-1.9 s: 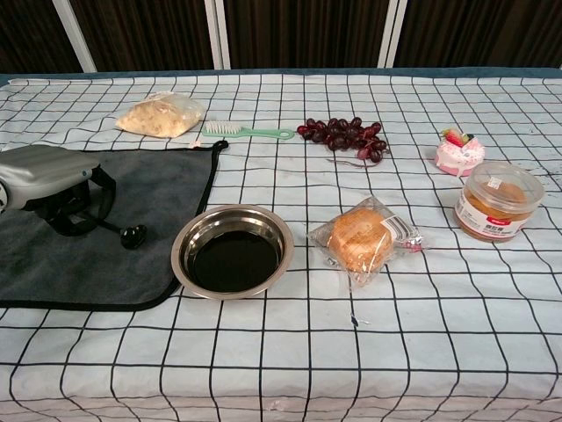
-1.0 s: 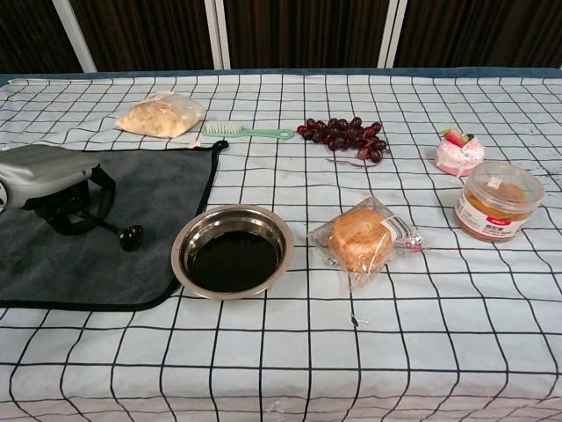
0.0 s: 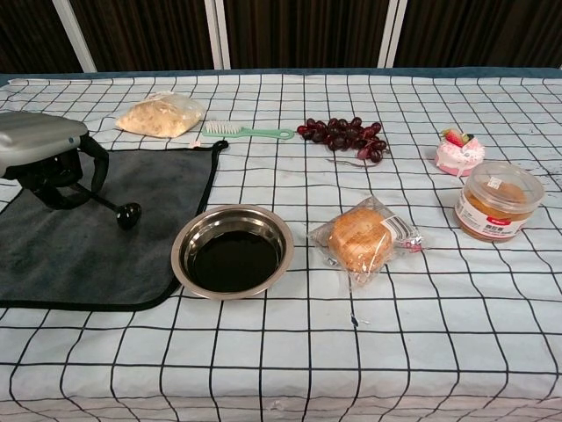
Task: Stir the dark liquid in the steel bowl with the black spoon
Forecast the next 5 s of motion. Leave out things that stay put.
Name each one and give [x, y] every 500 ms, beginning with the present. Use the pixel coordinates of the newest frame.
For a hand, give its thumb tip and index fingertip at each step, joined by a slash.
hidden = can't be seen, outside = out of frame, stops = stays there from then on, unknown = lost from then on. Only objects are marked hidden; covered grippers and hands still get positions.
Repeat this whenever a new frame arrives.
black spoon: [106, 202] [136, 147] [204, 164] [230, 192] [225, 198] [232, 217] [256, 232] [257, 246] [213, 236] [230, 209] [263, 225]
five-fingered robot hand: [86, 197]/[94, 191] [113, 132]/[123, 126] [190, 132]/[201, 128] [222, 159]/[234, 156] [221, 174]/[232, 171] [229, 196]/[240, 193] [254, 213]/[266, 210] [256, 229]/[268, 225] [209, 215]/[220, 211] [225, 187]/[236, 184] [258, 205]/[270, 202]

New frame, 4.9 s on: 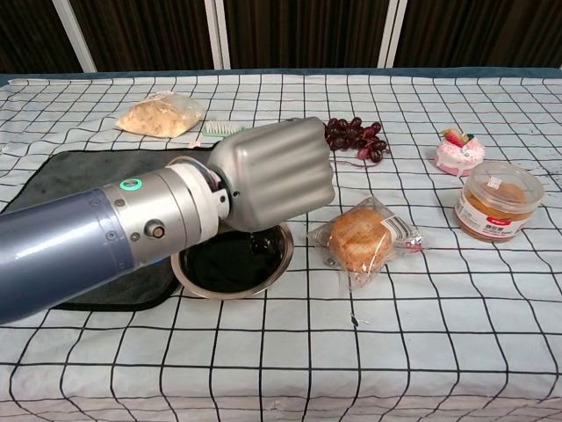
black spoon: [263, 222] [260, 240] [206, 234] [244, 214] [260, 239] [216, 249] [239, 231] [256, 221] [240, 236] [212, 220] [246, 215]
five-fingered robot hand: [259, 201]/[270, 198] [255, 222]/[266, 218] [198, 210]/[210, 207] [237, 193]/[249, 189] [255, 222]/[266, 219] [209, 230]/[220, 227] [232, 211]/[244, 207] [249, 200]/[261, 197] [232, 215]/[244, 211] [202, 192]/[214, 189] [237, 190]/[249, 186]

